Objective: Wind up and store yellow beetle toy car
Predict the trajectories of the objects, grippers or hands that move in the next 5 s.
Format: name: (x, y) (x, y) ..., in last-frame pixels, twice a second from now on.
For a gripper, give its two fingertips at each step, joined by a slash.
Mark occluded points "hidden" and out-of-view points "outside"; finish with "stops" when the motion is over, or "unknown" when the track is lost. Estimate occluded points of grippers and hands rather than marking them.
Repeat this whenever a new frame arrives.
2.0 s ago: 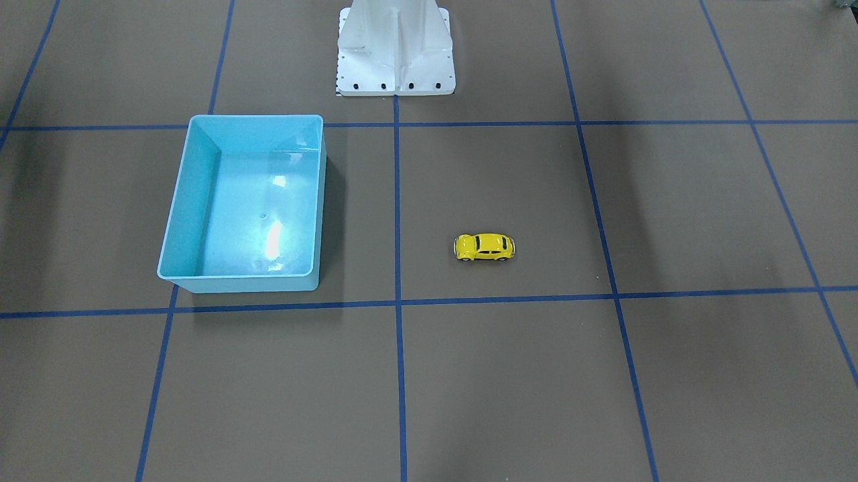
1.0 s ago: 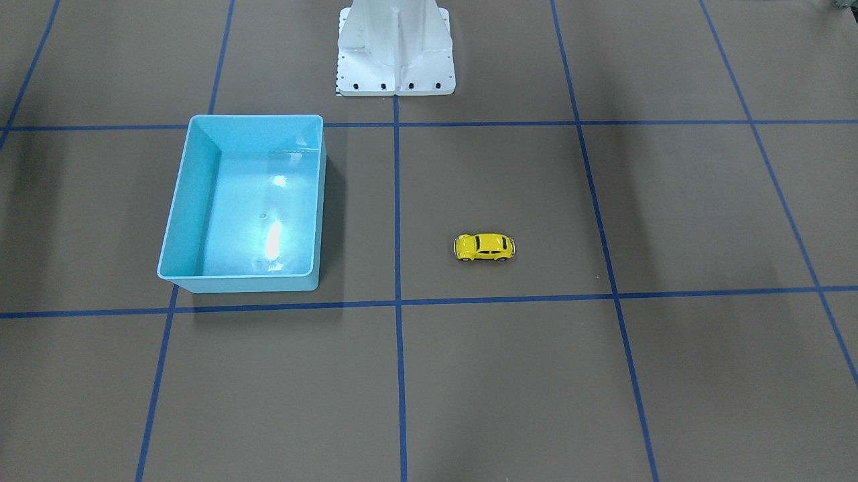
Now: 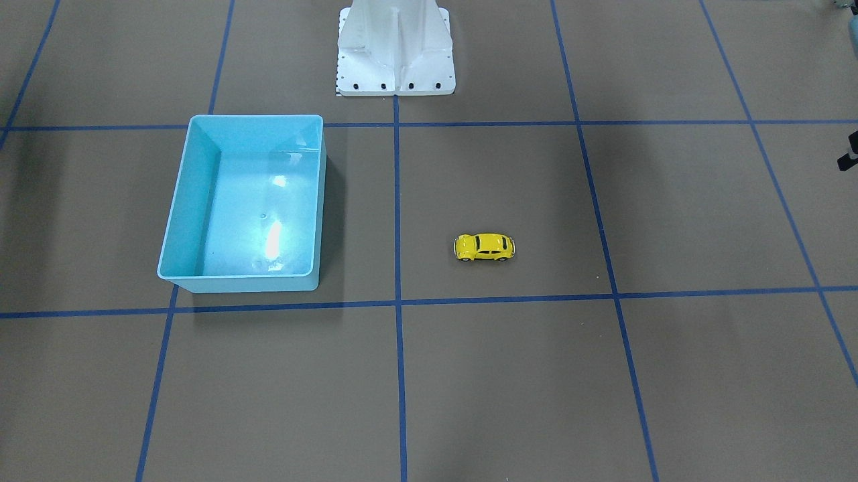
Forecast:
yellow beetle toy car: (484, 246) (484, 246) (484, 246) (484, 246) (484, 246) (484, 246) (484, 246) (484, 246) (484, 246) (484, 246) (501, 252)
robot's left gripper: outside/(838, 168) (794, 217)/(740, 194) (678, 238)/(631, 209) (567, 240)/(542, 205) (523, 245)/(513, 203) (486, 259)/(480, 216) (469, 262)/(465, 219) (461, 262)/(459, 221) (465, 266)/(463, 226) (468, 264)/(466, 236) (470, 263)/(467, 241)

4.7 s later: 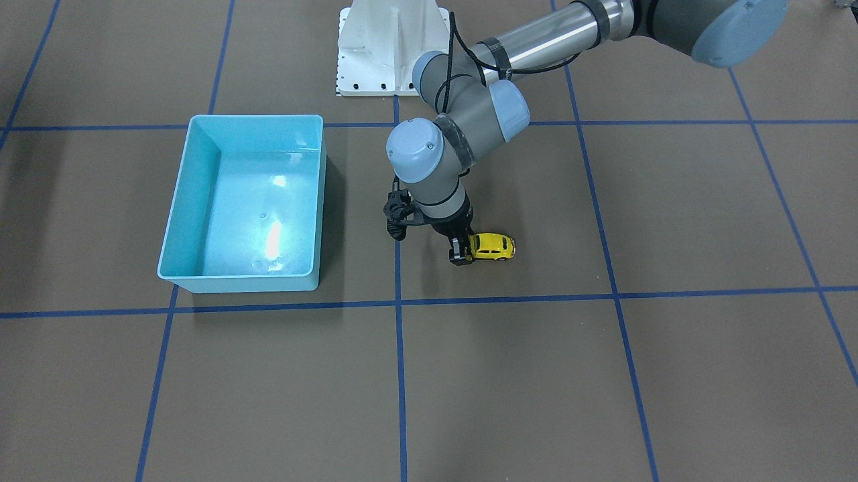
yellow beetle toy car: (484, 246) (508, 254) (533, 261) (564, 256) (593, 251) (608, 254) stops
robot's left gripper: (467, 262)/(466, 240) (476, 266)/(473, 243) (516, 276)/(512, 252) (562, 264)/(559, 240) (578, 263)/(575, 240) (595, 267)/(592, 244) (594, 267)/(591, 245) stops

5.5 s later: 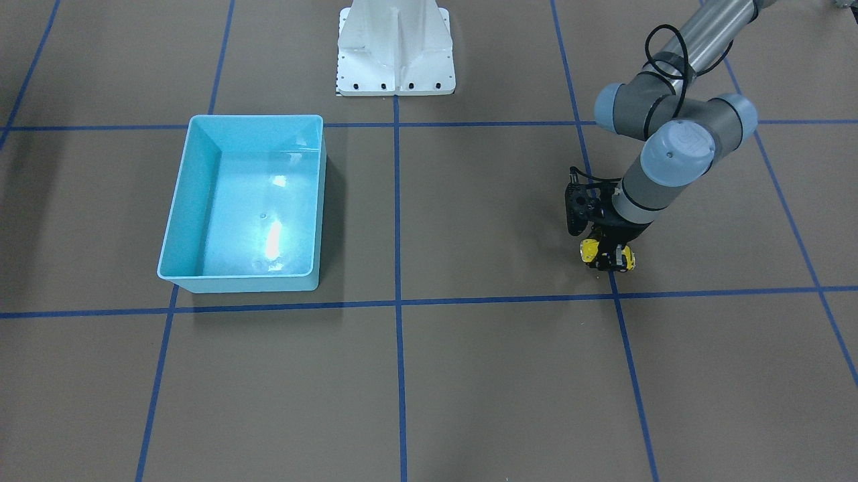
yellow beetle toy car: (607, 254) (617, 253) (627, 251) (636, 250) (643, 249) (649, 249) (656, 248) (665, 245) (668, 245) (672, 244) (624, 238)
robot's left gripper: (592, 267)/(590, 245) (601, 265)/(598, 243) (612, 263)/(608, 242) (621, 263)/(617, 242) (628, 263)/(624, 241) (634, 261)/(630, 240) (639, 260)/(635, 239) (647, 257)/(643, 236) (654, 257)/(650, 236) (658, 255)/(654, 235) (661, 257)/(656, 233)

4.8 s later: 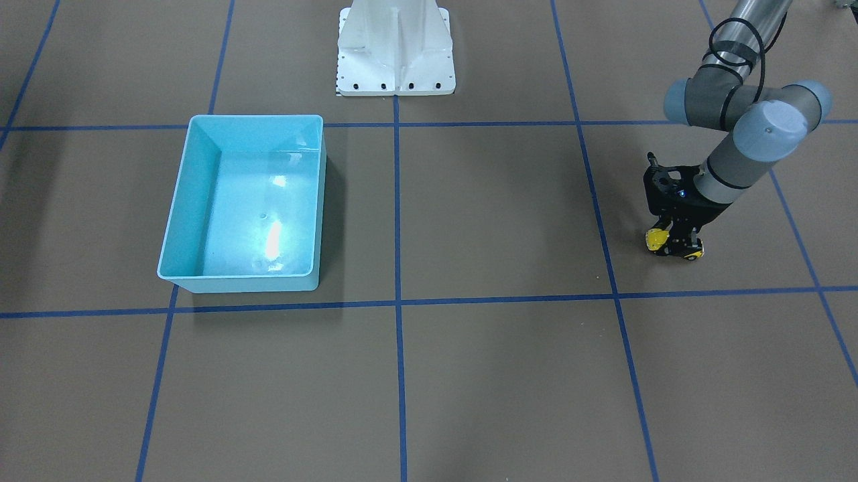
yellow beetle toy car: (674, 244) (551, 230) (427, 216) (362, 209) stops
robot's left gripper: (659, 255)/(655, 235) (666, 262)/(658, 225) (672, 264)/(663, 226) (727, 270)/(707, 230) (799, 269)/(755, 239) (841, 251)/(792, 235) outside outside outside stops
robot's right gripper: outside outside outside outside outside outside outside outside (16, 175)/outside (231, 151)/(180, 191) (339, 144)/(324, 186)

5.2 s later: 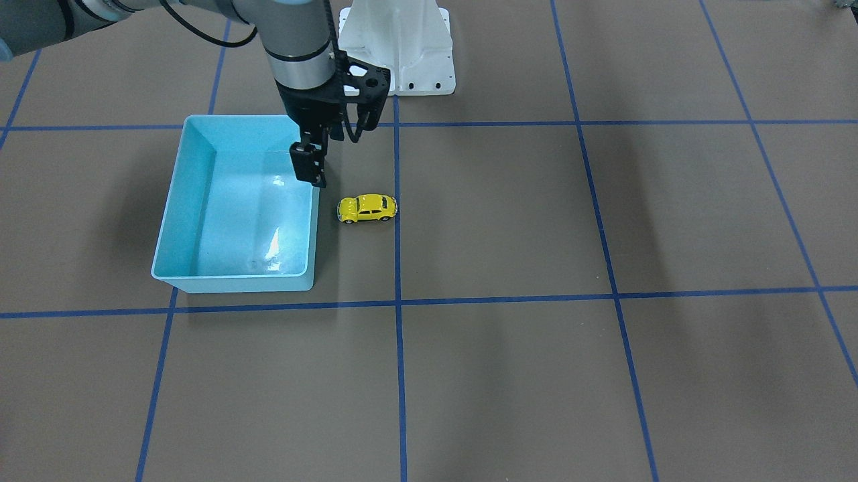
yellow beetle toy car: (367, 208) (367, 208) (367, 208) (367, 208) (372, 205) (385, 197) (363, 183) (281, 158) (253, 178) (254, 198) (257, 198)
robot's right gripper: (356, 164)/(349, 206) (368, 174)/(365, 213) (365, 171)/(363, 209) (366, 179)/(365, 217) (366, 184)/(365, 219) (375, 189)/(375, 207) (379, 173)/(378, 194) (279, 133)/(275, 155) (251, 174)/(247, 194) (256, 189)/(254, 209) (260, 187)/(259, 207)

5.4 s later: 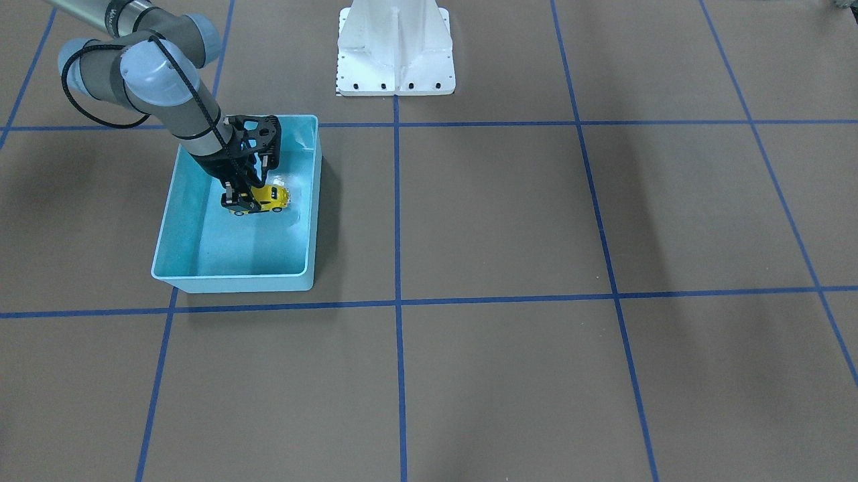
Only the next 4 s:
robot's right gripper: (260, 187)/(258, 208) (253, 171)/(244, 214) (117, 204)/(58, 243) outside outside outside outside outside outside

